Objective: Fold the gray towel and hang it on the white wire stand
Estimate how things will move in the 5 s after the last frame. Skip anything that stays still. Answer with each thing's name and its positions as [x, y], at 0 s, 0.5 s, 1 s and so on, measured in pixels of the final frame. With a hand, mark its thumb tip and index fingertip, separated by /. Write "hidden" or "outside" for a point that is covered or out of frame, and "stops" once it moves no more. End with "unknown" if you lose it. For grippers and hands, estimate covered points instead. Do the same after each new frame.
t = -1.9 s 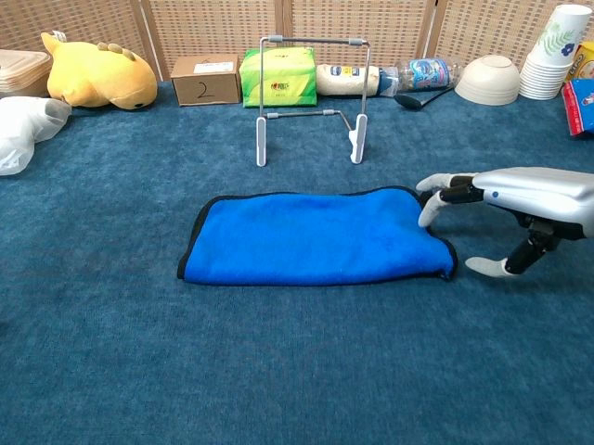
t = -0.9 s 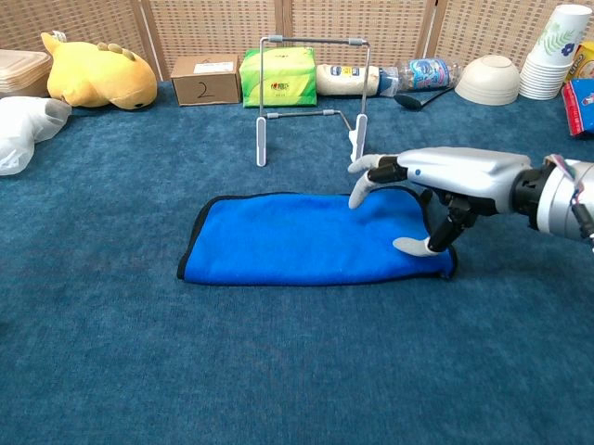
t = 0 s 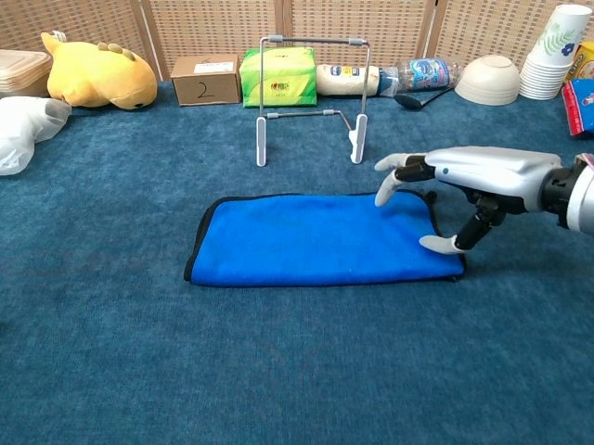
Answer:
left robot hand: outside [0, 181]/[7, 102] [22, 191]/[68, 110] [104, 213]/[166, 143] [160, 228]/[222, 169] [181, 235]/[241, 181] [193, 241]/[251, 190] [204, 239]/[264, 187] [218, 238]/[274, 190] [228, 235]/[275, 198] [228, 237]/[272, 204]
right robot hand: [420, 241]/[379, 204] [459, 198]/[420, 158] [519, 166]/[482, 121] [573, 156]/[535, 107] [592, 153]/[557, 102] [592, 148]/[570, 96] [592, 146]/[576, 93] [592, 144]/[583, 91] outside outside outside

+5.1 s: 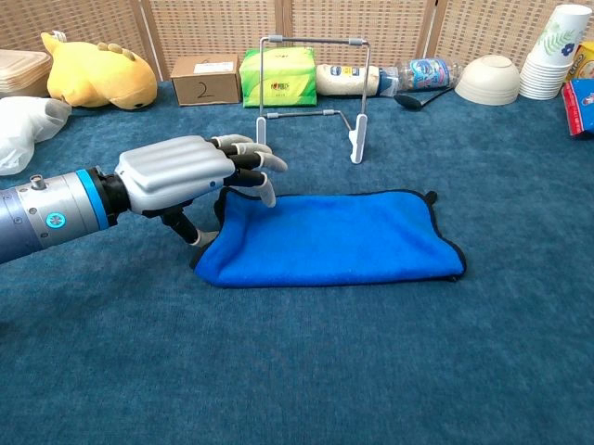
blue towel with black trim: [327, 239] [328, 238] [329, 238] [323, 229] [280, 182] [244, 92] [250, 64] [278, 48] [307, 41] [314, 52] [316, 57]
left robot hand: [227, 237]/[271, 205] [231, 236]/[263, 216] [233, 229]/[245, 222] [229, 199]/[244, 192] [200, 109]/[228, 95] outside outside outside outside outside outside

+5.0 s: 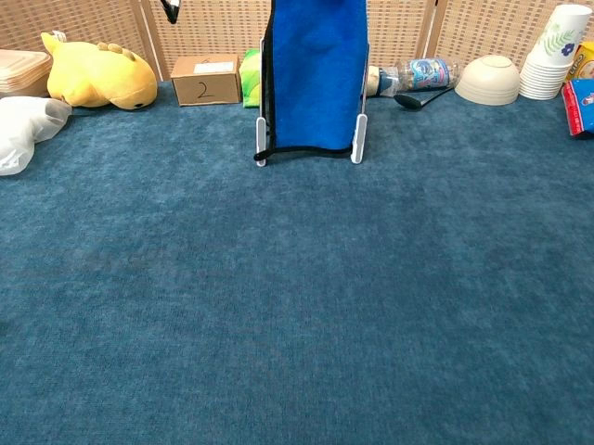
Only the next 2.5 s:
blue towel with black trim: [316, 57] [315, 68] [315, 87] stops
robot's left hand: outside outside outside outside [101, 5] outside

